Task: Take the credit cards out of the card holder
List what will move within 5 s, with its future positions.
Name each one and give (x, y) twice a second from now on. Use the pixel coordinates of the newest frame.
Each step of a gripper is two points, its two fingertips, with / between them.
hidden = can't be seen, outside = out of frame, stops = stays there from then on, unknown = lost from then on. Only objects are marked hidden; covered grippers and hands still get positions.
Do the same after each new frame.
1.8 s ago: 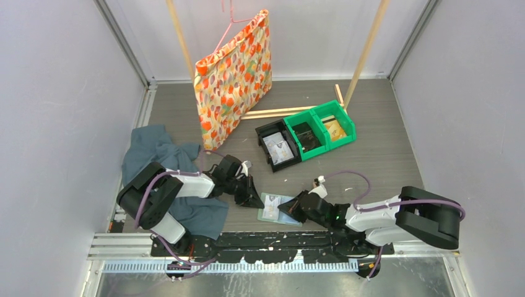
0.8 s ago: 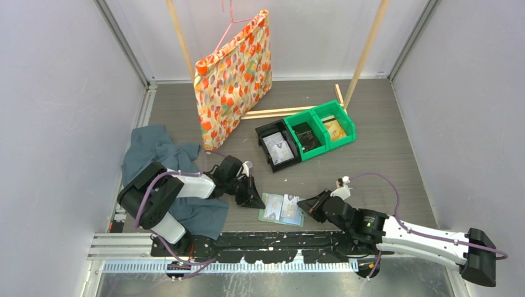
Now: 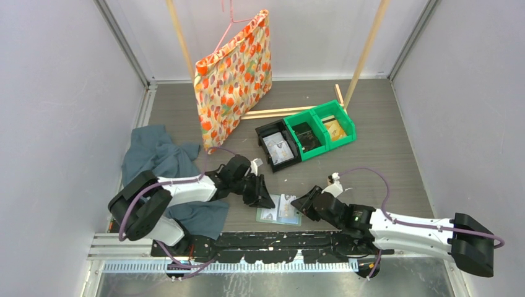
silver credit card: (288, 207) (287, 206) (285, 206) (283, 205) (283, 184) (278, 151) (271, 142) (278, 148) stops
robot's left gripper: (271, 206)/(274, 205) (276, 207)/(280, 205) (278, 208)/(282, 206) (281, 208)/(282, 208) (280, 190)/(281, 190) (281, 144)/(281, 144) (267, 140)/(268, 140) (276, 147)/(276, 147) (279, 148)/(279, 149) (275, 150)/(275, 152) (271, 137)/(275, 142)
robot's right gripper: (292, 202)/(296, 206) (293, 202)/(297, 206) (290, 203)/(293, 206) (289, 203)/(292, 207) (299, 197)/(306, 204) (318, 189)/(328, 195) (326, 190)/(335, 197) (328, 193)/(337, 200) (329, 194)/(337, 201) (332, 196)/(340, 203) (326, 195)/(334, 201)

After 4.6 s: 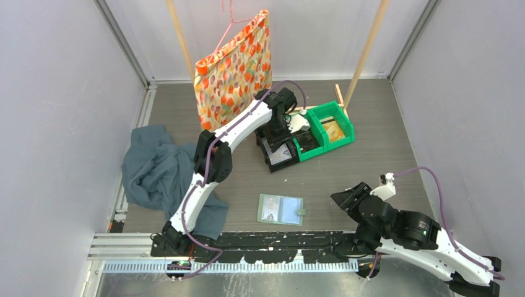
robot's left gripper: (273, 147)/(275, 152) (265, 135)/(272, 142) (249, 196)/(257, 196) (261, 198)/(267, 196) (263, 206)/(268, 205) (266, 205)/(270, 204) (260, 205)/(266, 204) (262, 208)/(268, 207) (265, 208)/(270, 207) (271, 206)/(276, 205) (275, 210)/(280, 210)
robot's right gripper: (332, 196)/(340, 203) (317, 195)/(327, 200) (279, 195)/(287, 198) (271, 201)/(277, 205) (272, 204)/(279, 208) (270, 204)/(276, 209) (280, 202)/(286, 206) (291, 205)/(297, 210) (286, 203)/(293, 208) stops

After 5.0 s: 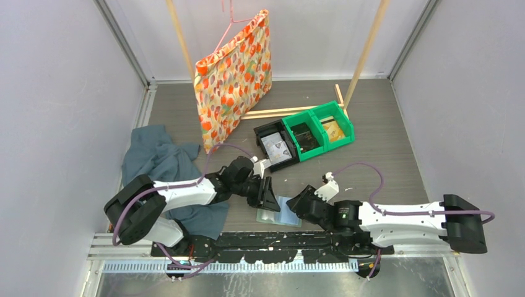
robot's left gripper: (275, 209)/(280, 209) (278, 211)/(283, 211) (278, 211)/(283, 211) (277, 211)/(282, 211) (274, 209)/(279, 209) (271, 208)/(276, 208) (269, 210)/(274, 210) (270, 210)/(275, 210) (267, 207)/(272, 207) (253, 204)/(258, 203) (254, 204)/(259, 203)

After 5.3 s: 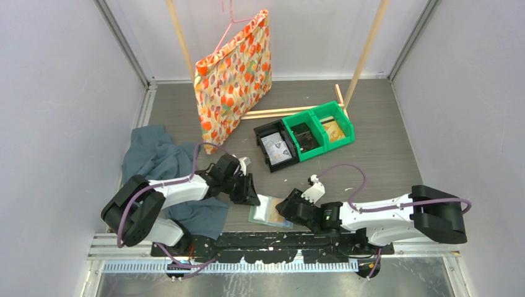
robot's right gripper: (277, 206)/(284, 210) (270, 204)/(278, 208) (270, 203)/(276, 207) (277, 205)/(278, 206) (267, 203)/(270, 205) (264, 203)/(269, 206) (260, 203)/(265, 205) (260, 202)/(265, 205) (257, 202)/(266, 205) stops

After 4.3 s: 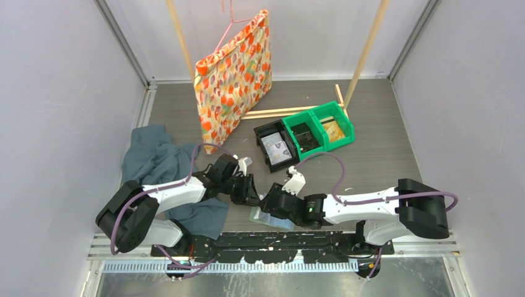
robot's right gripper: (260, 203)/(269, 206) (260, 204)/(269, 206) (259, 204)/(269, 207) (261, 205)/(270, 207) (265, 207)/(274, 209) (257, 208)/(267, 209) (261, 209)/(271, 211) (266, 208)/(276, 210) (277, 212)/(286, 214) (289, 210)/(298, 213) (274, 204)/(284, 206)

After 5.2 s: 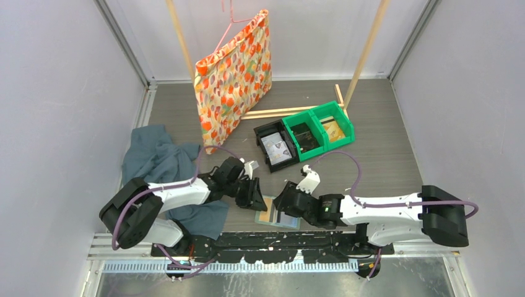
silver card with black stripe: (284, 212) (283, 212) (283, 212) (283, 212) (283, 211) (281, 210) (278, 209) (268, 205) (269, 203) (276, 202) (280, 202)
robot's left gripper: (262, 209)/(267, 209) (275, 213)/(280, 213) (277, 212)/(282, 211) (278, 211)/(283, 211) (278, 211)/(283, 210) (281, 211)/(281, 211) (276, 209)/(276, 209) (262, 205)/(262, 205) (266, 202)/(266, 202) (273, 202)/(273, 202) (278, 201)/(278, 201)
robot's right gripper: (275, 201)/(284, 204) (283, 203)/(291, 207) (288, 205)/(295, 209) (285, 206)/(292, 209) (284, 206)/(291, 209) (285, 206)/(292, 209) (284, 205)/(291, 209) (287, 206)/(293, 210) (282, 203)/(289, 205) (274, 204)/(282, 207) (280, 201)/(283, 203)

